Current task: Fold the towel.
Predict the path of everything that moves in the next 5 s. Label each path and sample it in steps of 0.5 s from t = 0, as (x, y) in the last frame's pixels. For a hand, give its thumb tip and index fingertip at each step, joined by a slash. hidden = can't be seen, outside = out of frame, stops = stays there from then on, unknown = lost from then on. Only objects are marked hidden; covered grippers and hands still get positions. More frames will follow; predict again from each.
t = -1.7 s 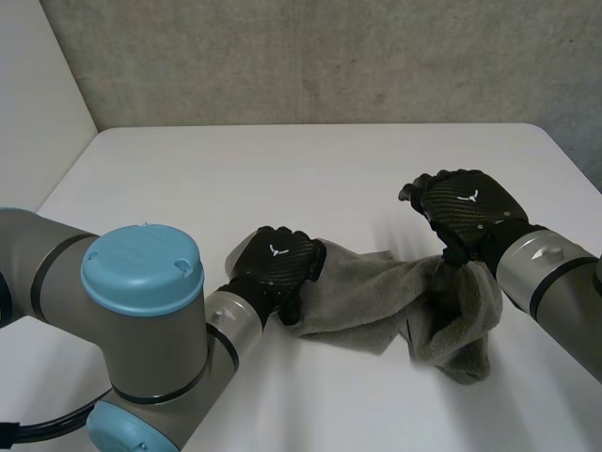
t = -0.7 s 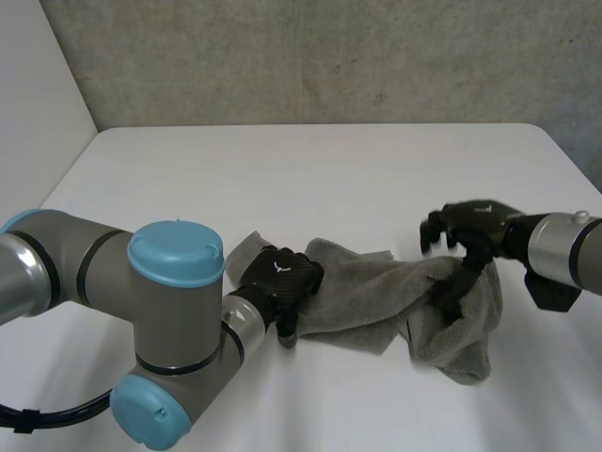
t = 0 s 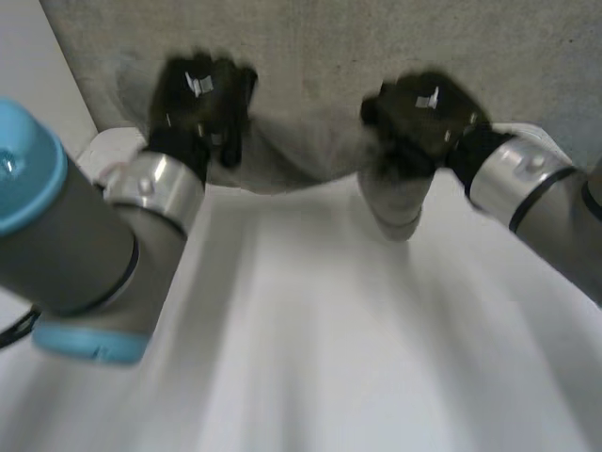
gray towel: (285, 146) (307, 249) (325, 331) (309, 230) (312, 205) (318, 243) (315, 247) (308, 168) (303, 114) (313, 235) (314, 238)
left hand: (230, 163)/(246, 108) (233, 246)/(256, 190) (238, 319)/(268, 265) (228, 217)/(246, 172) (217, 195)/(229, 155) (215, 257)/(230, 221) (208, 276)/(225, 241) (184, 158)/(192, 125) (162, 78)/(164, 46) (165, 281)/(182, 240) (163, 283)/(182, 243)
right hand: (388, 171)/(369, 127) (406, 250)/(366, 189) (425, 316)/(372, 246) (435, 199)/(407, 155) (418, 176)/(399, 143) (409, 261)/(382, 225) (415, 270)/(388, 231) (436, 159)/(416, 121) (453, 87)/(437, 53) (439, 280)/(411, 247) (476, 274)/(456, 243)

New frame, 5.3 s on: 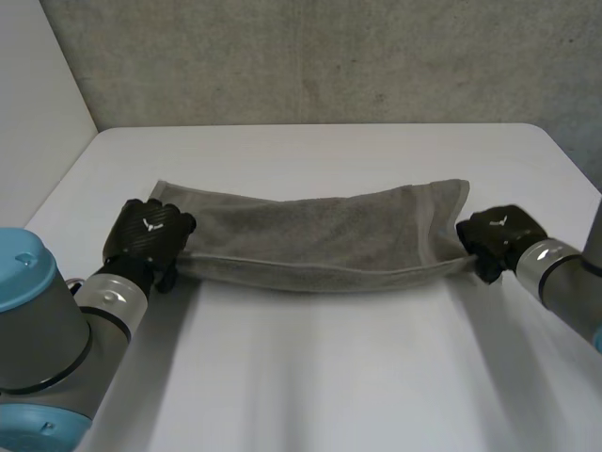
gray towel: (313, 239) (307, 247) (310, 241) (319, 213) (328, 188) (326, 129) (330, 215) (331, 247) stops
left hand: (164, 288)/(182, 249) (149, 328)/(167, 290) (124, 311)/(140, 273) (82, 172)/(98, 128) (133, 146)/(145, 115) (118, 111)/(128, 73) (113, 223)/(131, 185) (143, 241)/(160, 208) (171, 228)/(191, 178) (177, 236)/(201, 167) (178, 242)/(202, 167)
right hand: (487, 278)/(467, 247) (508, 258)/(487, 227) (519, 236)/(499, 204) (560, 147)/(532, 110) (526, 137)/(501, 105) (540, 101)/(519, 63) (559, 198)/(529, 163) (520, 224)/(493, 192) (484, 216)/(459, 170) (484, 231)/(458, 177) (489, 254)/(463, 206)

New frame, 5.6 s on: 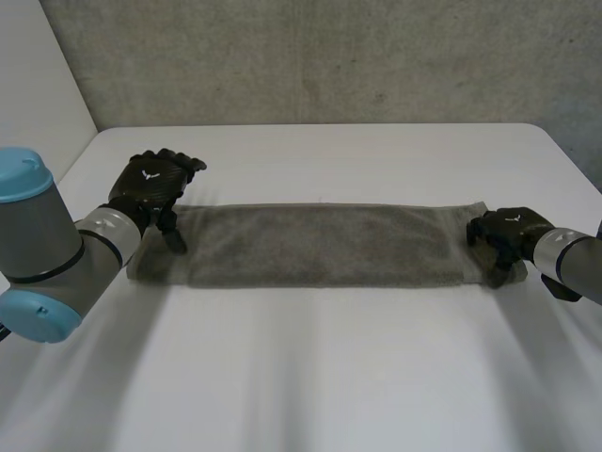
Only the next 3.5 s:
gray towel: (329, 246) (330, 250) (330, 253) (331, 257) (314, 260) (286, 266) stops
left hand: (180, 250)/(203, 167) (200, 250)/(229, 164) (221, 251)/(255, 162) (242, 252)/(280, 160) (234, 256)/(259, 163) (183, 232)/(192, 136) (242, 286)/(262, 194) (247, 270)/(269, 170)
right hand: (495, 282)/(470, 241) (465, 279)/(433, 231) (436, 275)/(396, 221) (406, 271)/(359, 211) (374, 305)/(337, 267) (268, 318)/(217, 277) (338, 281)/(300, 204) (360, 247)/(331, 166)

